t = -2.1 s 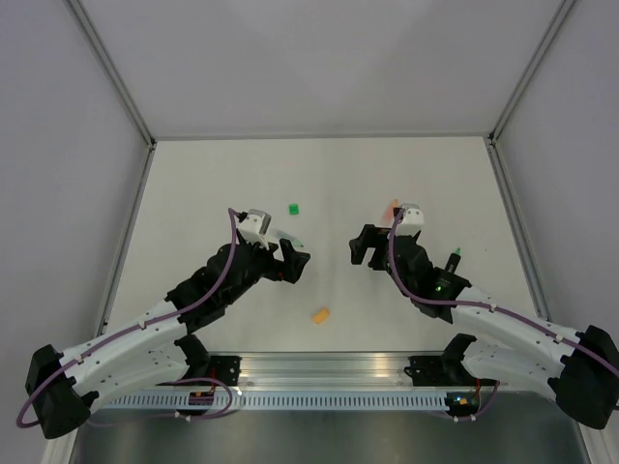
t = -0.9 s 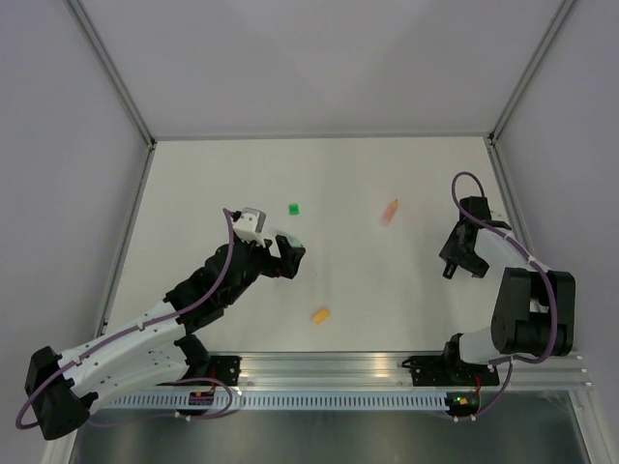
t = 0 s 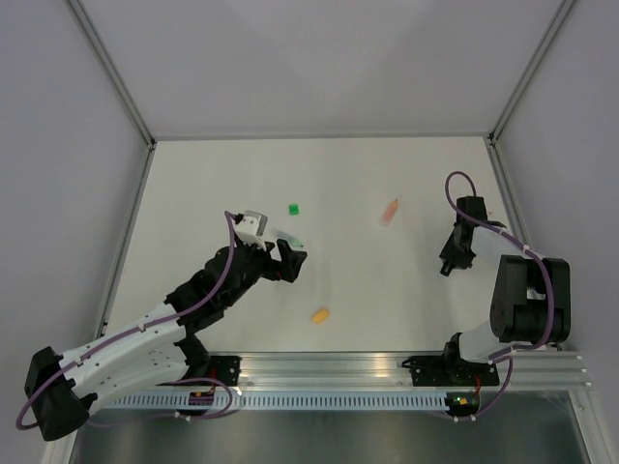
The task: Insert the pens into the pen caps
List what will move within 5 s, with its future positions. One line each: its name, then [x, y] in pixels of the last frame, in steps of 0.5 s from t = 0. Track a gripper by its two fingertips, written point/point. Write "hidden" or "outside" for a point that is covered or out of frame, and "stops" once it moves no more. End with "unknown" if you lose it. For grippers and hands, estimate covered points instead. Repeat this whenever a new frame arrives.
black highlighter with green tip: [450, 261] [406, 254] [361, 250] [329, 248] [329, 252] [329, 257] [332, 271] [330, 280] [326, 281] [299, 269] [269, 255]
robot's left gripper: [276, 243]/[305, 252] [303, 258]/[326, 270] [316, 261]/[332, 272] [317, 260]/[330, 269] [322, 263]/[324, 264] [322, 269]/[323, 271] [327, 280]/[327, 282] [329, 288]/[331, 296] [330, 289]/[332, 298] [332, 291]/[333, 294] [300, 255]/[302, 256]
robot's right gripper: [446, 262]/[453, 266] [382, 240]/[389, 242] [335, 246]/[341, 247] [323, 249]/[330, 251] [321, 251]/[327, 252] [330, 247]/[344, 247] [324, 256]/[329, 252] [321, 265]/[323, 262] [314, 270]/[317, 267] [307, 274]/[320, 262] [339, 216]/[369, 210]

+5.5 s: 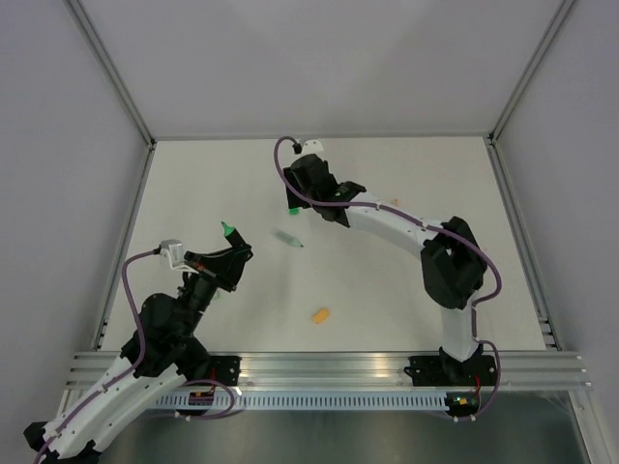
green pen cap: [293, 209] hidden hidden hidden hidden hidden [347, 264] stops
robot's right gripper: [293, 194]/[314, 190] [287, 211]/[306, 205] [288, 211]/[303, 206] [308, 219]/[313, 214] [350, 264]/[351, 257] [346, 271]/[349, 254] [331, 212]/[349, 216] [348, 233]/[358, 250] [348, 247]/[354, 264] [348, 254]/[353, 270] [348, 259]/[353, 274]

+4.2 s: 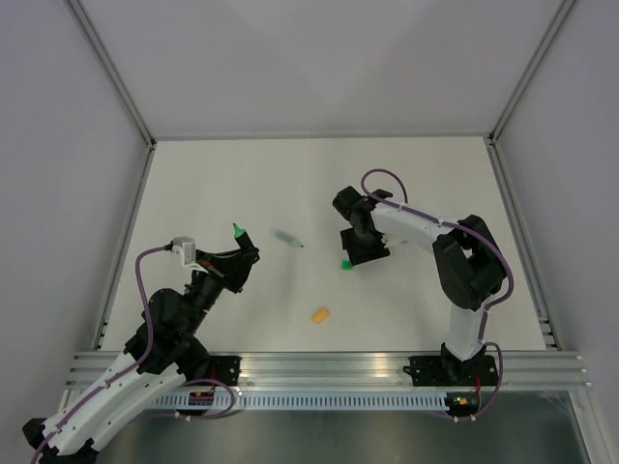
black highlighter with green tip: [246, 242] [246, 242] [245, 242] [245, 242] [251, 241] [270, 245] [294, 253] [302, 254] [302, 254] [301, 255] hidden
green pen cap: [347, 264] [347, 264] [347, 264] [346, 266] [356, 263] [354, 244] hidden hidden [302, 225] [298, 239] hidden
robot's left gripper: [254, 246]/[257, 247] [254, 246]/[257, 247] [254, 246]/[256, 246] [254, 246]/[256, 246] [260, 247]/[262, 247] [276, 252]/[278, 253] [301, 263]/[303, 264] [306, 264]/[308, 265] stops
robot's right gripper: [348, 249]/[353, 266] [348, 254]/[353, 270] [348, 259]/[353, 274] [348, 264]/[351, 271] [357, 260]/[362, 267] [352, 243]/[359, 247] [336, 201]/[344, 203] [306, 221]/[314, 221] [299, 225]/[308, 224] [296, 236]/[305, 234] [296, 240]/[305, 239]

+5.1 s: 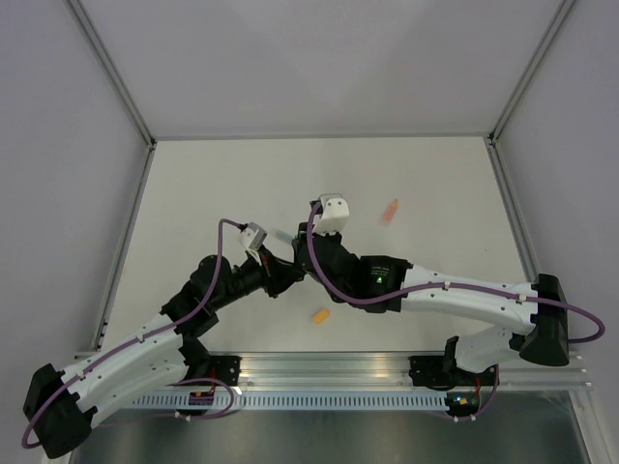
black highlighter with green tip: hidden hidden [310, 277] [310, 282] [310, 285] [310, 291] [314, 295] [318, 291] [321, 287] [320, 284] [318, 281]
green pen cap: hidden hidden [309, 261] [312, 265] [312, 268] [311, 277] [317, 282] [321, 276] [324, 272] [324, 269] [324, 266]
robot's left gripper: [304, 267]/[306, 268] [309, 266]/[310, 268] [317, 284]/[317, 287] [317, 292]/[317, 295] [317, 294]/[317, 297] [317, 300]/[316, 303] [317, 304]/[316, 307] [322, 298]/[322, 301] [322, 291]/[322, 293] [323, 290]/[323, 292] [321, 284]/[320, 286]
robot's right gripper: [295, 240]/[306, 239] [291, 235]/[324, 227] [301, 247]/[323, 229] [294, 268]/[304, 255] [296, 267]/[306, 252] [299, 267]/[301, 263] [309, 273]/[311, 269] [312, 265]/[314, 262] [316, 261]/[319, 258] stops

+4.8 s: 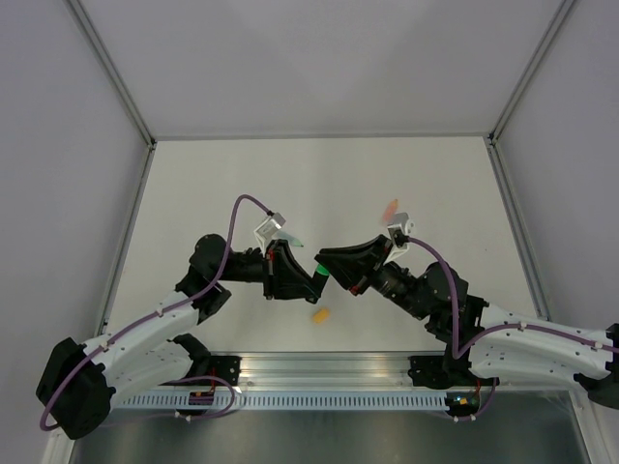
black highlighter with green tip: [319, 282] [317, 279] [314, 271] [313, 271] [313, 272] [313, 270] [312, 269] [312, 267] [312, 264] [313, 260] [320, 270]
green pen cap: [324, 267] [324, 264] [320, 256] [315, 255] [318, 253] [316, 251] [313, 250] [313, 249] [315, 246] [316, 242] [325, 253]
robot's left gripper: [322, 287]/[321, 289] [320, 279]/[320, 280] [319, 271]/[319, 273] [317, 272]/[317, 274] [317, 275]/[316, 278] [318, 269]/[317, 271] [316, 271]/[315, 273] [318, 268]/[316, 275] [318, 268]/[316, 276] [320, 275]/[319, 276] [321, 280]/[321, 280]
robot's right gripper: [315, 258]/[318, 255] [316, 256]/[319, 253] [315, 245]/[318, 242] [305, 241]/[308, 239] [310, 249]/[313, 245] [306, 266]/[314, 256] [307, 262]/[311, 258] [307, 262]/[310, 258] [309, 257]/[313, 253] [310, 252]/[313, 248] [305, 265]/[328, 241]

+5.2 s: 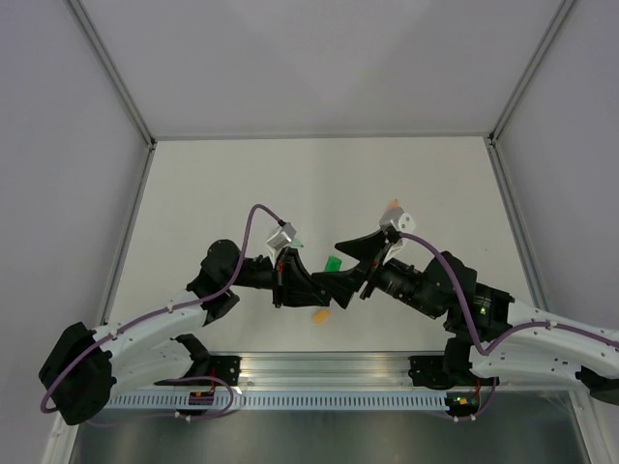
black highlighter with green tip: [327, 282] [326, 288] [324, 288] [321, 290] [318, 296] [322, 291] [324, 288] [326, 286] [327, 283] [330, 276] [331, 272]
green pen cap: [333, 265] [331, 271] [329, 271] [326, 274] [321, 282] [325, 278] [329, 273] [332, 271] [334, 267] [337, 261] [338, 257]
robot's left gripper: [330, 299]/[330, 300] [329, 303]/[329, 304] [327, 305]/[327, 305] [325, 306]/[325, 306] [322, 312]/[321, 313] [325, 306]/[324, 307] [327, 303]/[327, 303] [327, 301]/[327, 302] [329, 297]/[329, 298] [329, 291]/[329, 292] [330, 287]/[330, 287]
robot's right gripper: [313, 273]/[335, 245] [320, 279]/[331, 257] [317, 274]/[326, 260] [314, 273]/[320, 264] [316, 276]/[316, 276] [318, 269]/[318, 269] [323, 267]/[323, 267] [325, 265]/[325, 265] [327, 261]/[327, 261] [330, 255]/[330, 255] [332, 251]/[332, 250]

